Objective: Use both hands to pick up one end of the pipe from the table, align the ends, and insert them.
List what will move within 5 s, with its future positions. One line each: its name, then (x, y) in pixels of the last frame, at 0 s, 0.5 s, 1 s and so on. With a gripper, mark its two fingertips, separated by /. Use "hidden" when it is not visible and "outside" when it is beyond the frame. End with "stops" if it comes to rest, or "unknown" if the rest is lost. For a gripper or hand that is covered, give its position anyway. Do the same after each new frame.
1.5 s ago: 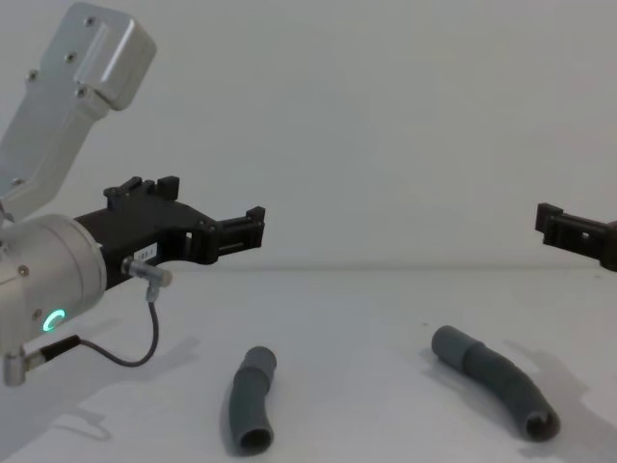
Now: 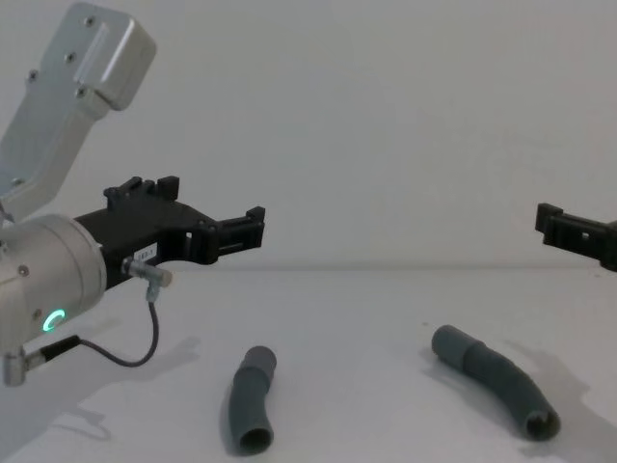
left gripper: (259, 228)/(172, 190) (259, 230)/(171, 192) (258, 231)/(171, 194) (264, 246)/(175, 220) (297, 264)/(208, 247) (308, 301)/(221, 276) (300, 325)/(214, 298) (296, 345)/(208, 323) (295, 369)/(207, 346) (296, 382)/(209, 359) (295, 390)/(209, 366)

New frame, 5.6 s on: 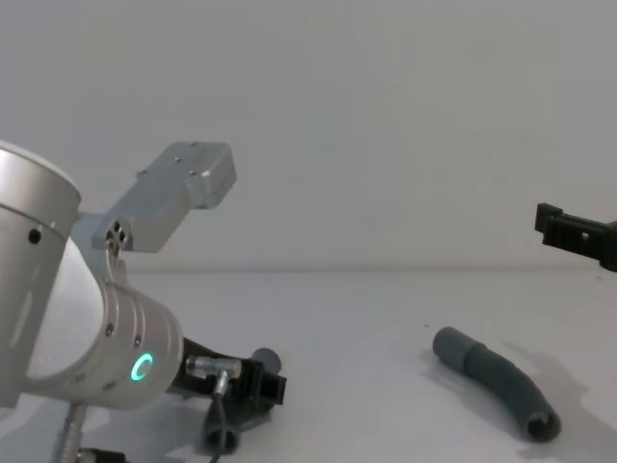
gray hose with white connector: (242, 395) (237, 394) (234, 393) (231, 392) (229, 391) (228, 391) (227, 390) (233, 356) (246, 298) (260, 239) (247, 219)
left gripper: (281, 391)/(219, 372) (277, 390)/(223, 374) (274, 390)/(227, 375) (269, 389)/(227, 375) (265, 388)/(227, 375) (262, 388)/(227, 374) (260, 388)/(227, 374) (264, 358)/(232, 341) (274, 305)/(243, 283) (287, 252)/(255, 224) (276, 231)/(250, 197)
right gripper: (542, 221)/(615, 206) (542, 221)/(615, 206) (542, 221)/(615, 206) (542, 221)/(615, 206) (542, 221)/(615, 206) (542, 221)/(615, 206) (542, 221)/(615, 206) (542, 221)/(615, 206) (535, 228)/(614, 213) (524, 241)/(609, 224) (492, 280)/(568, 260)

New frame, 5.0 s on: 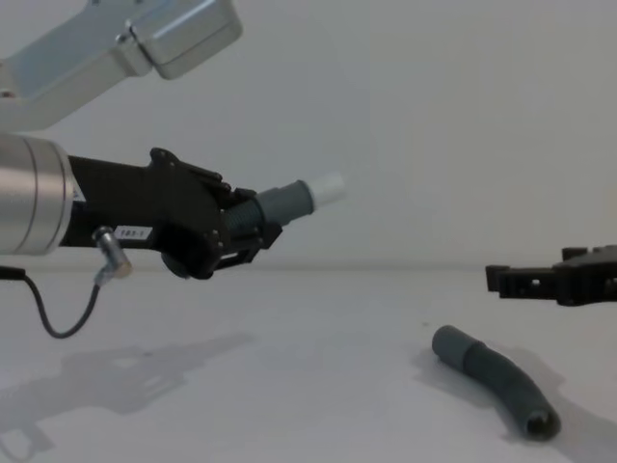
gray hose with white connector: (247, 219) (243, 206) (255, 204) (265, 203) (267, 209) (270, 215) stops
gray corrugated hose: (499, 379) (499, 379) (499, 379) (499, 379) (499, 379) (499, 379) (499, 379) (499, 379) (497, 379) (513, 362) (535, 316)
left gripper: (276, 231)/(250, 197) (273, 220)/(251, 180) (289, 216)/(269, 175) (303, 214)/(284, 172) (305, 221)/(288, 177) (306, 228)/(292, 183) stops
right gripper: (492, 280)/(568, 260) (468, 295)/(539, 278) (464, 305)/(535, 289) (461, 316)/(531, 300) (457, 334)/(526, 316) (453, 352)/(521, 332) (451, 366)/(517, 347) (452, 369)/(505, 352) (465, 367)/(492, 354) (475, 352)/(501, 338) (499, 311)/(518, 291)

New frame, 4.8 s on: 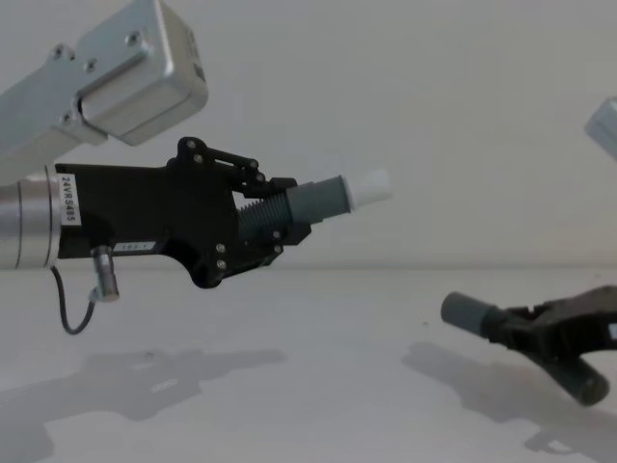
gray corrugated hose: (527, 340) (548, 279) (569, 214) (571, 160) (555, 156) (540, 151) (515, 162) (498, 172) (486, 180) (479, 181) (475, 176)
right gripper: (487, 330)/(511, 314) (517, 282)/(529, 255) (544, 225)/(549, 188) (552, 177)/(550, 131) (537, 173)/(532, 127) (523, 168)/(515, 123) (497, 179)/(490, 134) (479, 189)/(471, 146) (467, 196)/(458, 154) (460, 198)/(451, 155) (457, 192)/(447, 150)

